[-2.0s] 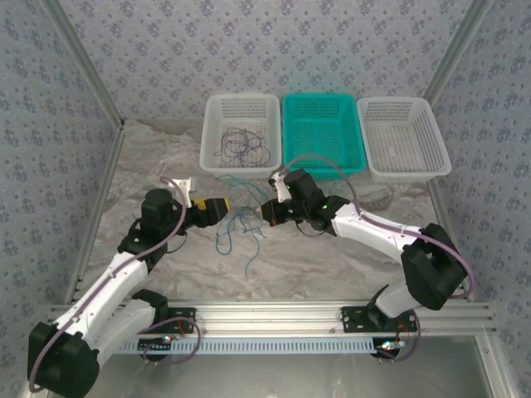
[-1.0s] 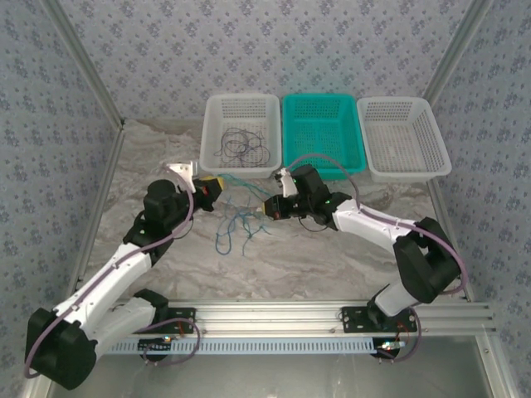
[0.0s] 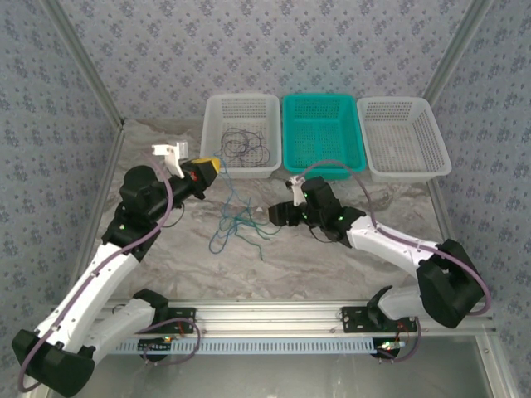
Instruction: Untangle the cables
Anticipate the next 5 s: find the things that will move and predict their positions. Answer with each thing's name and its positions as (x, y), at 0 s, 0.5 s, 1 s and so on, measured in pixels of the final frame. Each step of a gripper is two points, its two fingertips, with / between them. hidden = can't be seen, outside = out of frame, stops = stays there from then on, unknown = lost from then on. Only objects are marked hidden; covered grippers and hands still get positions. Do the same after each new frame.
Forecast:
blue cable: (232, 191) (233, 191) (238, 186) (251, 171) (251, 169) (257, 166) (309, 157) (305, 164) (288, 174) (310, 132) (325, 118)
green cable: (253, 222) (255, 222) (257, 220) (257, 211) (259, 215) (258, 216) (252, 224) stops
robot's left gripper: (217, 160)/(217, 160) (222, 161)/(222, 161) (217, 167)/(230, 170) (219, 188)/(239, 190) (234, 198)/(256, 200) (260, 198)/(261, 198) (242, 205)/(242, 205) (239, 200)/(254, 204) (236, 202)/(254, 221) (225, 201)/(247, 220) (210, 196)/(236, 210)
robot's right gripper: (270, 211)/(285, 207) (224, 181)/(233, 173) (231, 176)/(231, 176) (244, 136)/(245, 136) (245, 135)/(246, 135) (251, 131)/(251, 131) (318, 113)/(318, 113) (304, 126)/(304, 126) (278, 145)/(278, 145) (313, 90)/(314, 90) (352, 40)/(353, 40)

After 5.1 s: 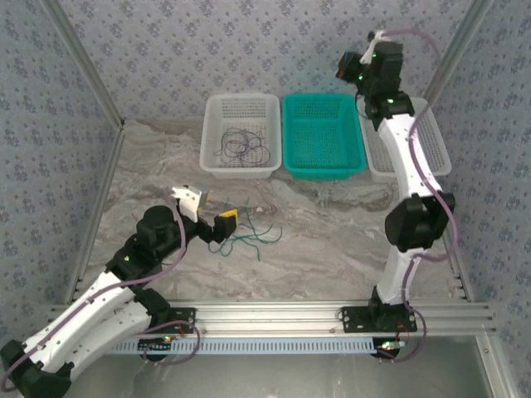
blue cable: (327, 118) (322, 124) (316, 144) (314, 156) stops
blue cable: (232, 222) (232, 222) (232, 222) (232, 222) (232, 222) (231, 213) (228, 189) (232, 175) (253, 167) (283, 159) (313, 151)
robot's left gripper: (210, 197)/(235, 211) (203, 199)/(231, 208) (198, 203)/(227, 204) (197, 200)/(225, 198) (205, 213)/(217, 209) (221, 225)/(225, 224) (222, 199)/(223, 199) (234, 173)/(234, 172) (241, 175)/(242, 175) (224, 175)/(239, 171) (206, 193)/(224, 189)
robot's right gripper: (344, 56)/(344, 56) (320, 102)/(338, 114) (327, 103)/(343, 108) (317, 114)/(341, 117) (254, 173)/(275, 170) (249, 176)/(269, 173) (247, 176)/(267, 173) (236, 195)/(249, 185) (239, 195)/(247, 182) (255, 175)/(255, 175) (318, 108)/(326, 108)

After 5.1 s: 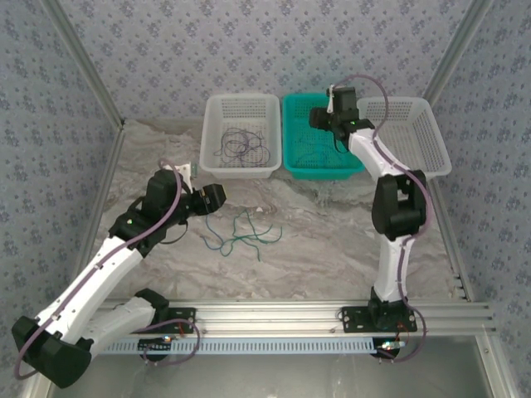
blue cable: (215, 228) (215, 229) (215, 231) (215, 232) (214, 210) (212, 184) (225, 169) (259, 158) (293, 146) (314, 139) (314, 139)
green cable: (247, 243) (247, 243) (247, 243) (247, 243) (247, 243) (247, 243) (247, 243) (247, 243) (247, 243) (247, 243) (257, 233)
robot's left gripper: (204, 195)/(222, 191) (202, 205)/(221, 200) (195, 227)/(213, 222) (209, 223)/(209, 223) (209, 203)/(209, 203) (204, 180)/(204, 180) (196, 182)/(208, 178) (210, 195)/(221, 194) (208, 213)/(222, 211) (225, 225)/(240, 225) (237, 215)/(237, 215)
robot's right gripper: (315, 115)/(332, 116) (307, 110)/(330, 113) (261, 152)/(281, 148) (259, 153)/(279, 149) (252, 155)/(270, 151) (214, 197)/(226, 194) (225, 186)/(226, 186) (314, 128)/(321, 130) (306, 128)/(323, 133) (263, 154)/(281, 151) (263, 160)/(281, 156)

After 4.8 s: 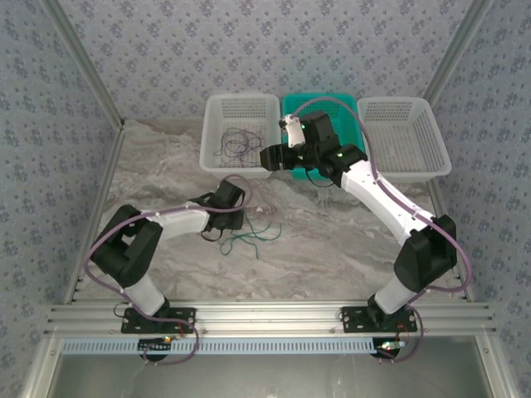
green cable: (252, 227) (252, 204) (249, 196) (246, 192) (239, 178) (240, 168) (236, 166) (236, 176) (265, 150) (325, 129) (392, 112)
green cable: (246, 241) (272, 221) (269, 224) (263, 236) stops
robot's left gripper: (229, 218)/(238, 219) (236, 202)/(237, 202) (235, 193)/(235, 193) (229, 189)/(237, 192) (236, 199)/(248, 200) (249, 187)/(262, 190) (252, 187)/(253, 187) (200, 194)/(200, 194) (206, 194)/(218, 193) (232, 193)/(244, 202) (238, 197)/(250, 206)
robot's right gripper: (262, 157)/(280, 153) (263, 167)/(281, 163) (248, 183)/(263, 177) (246, 189)/(247, 189) (241, 172)/(242, 172) (245, 168)/(245, 168) (240, 166)/(241, 166) (280, 170)/(280, 171) (294, 145)/(294, 146) (375, 112)/(375, 113) (416, 122)/(417, 123)

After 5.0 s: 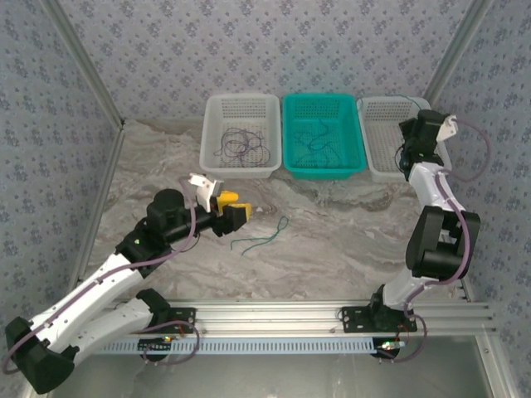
green cable: (392, 112) (395, 127) (398, 142) stops
green cable: (263, 236) (263, 236) (263, 236) (263, 236) (263, 236) (266, 236) (275, 227) (266, 200) (265, 193) (262, 190) (275, 172)
robot's left gripper: (238, 197)/(250, 206) (237, 196)/(250, 205) (242, 198)/(255, 206) (239, 207)/(255, 211) (235, 207)/(251, 210) (233, 204)/(250, 208) (234, 202)/(251, 207) (252, 205)/(267, 211) (260, 210)/(261, 210) (228, 194)/(228, 194) (215, 196)/(226, 199)
robot's right gripper: (417, 123)/(417, 124) (402, 132)/(405, 148) (405, 112)/(411, 134) (294, 153)/(312, 162) (272, 216)/(292, 225) (277, 228)/(286, 231) (282, 196)/(282, 196) (269, 178)/(269, 178) (274, 172)/(274, 172) (299, 179)/(299, 179) (304, 163)/(305, 163)

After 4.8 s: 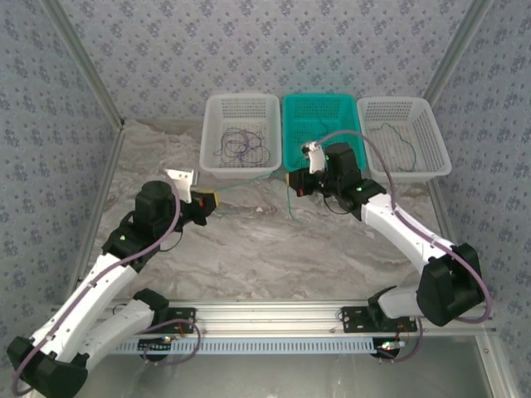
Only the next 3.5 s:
green cable: (260, 189) (299, 146) (387, 120) (390, 132) (391, 144) stops
robot's left gripper: (214, 194)/(215, 194) (229, 198)/(243, 206) (249, 207)/(265, 226) (244, 202)/(264, 219) (219, 184)/(248, 198) (154, 197)/(187, 196) (140, 205)/(170, 200) (149, 198)/(177, 194)
robot's right gripper: (290, 176)/(290, 176) (335, 141)/(335, 141) (405, 132)/(405, 133) (407, 136)/(410, 145) (383, 140)/(395, 155) (358, 188)/(382, 193) (362, 185)/(391, 190) (356, 189)/(384, 192)

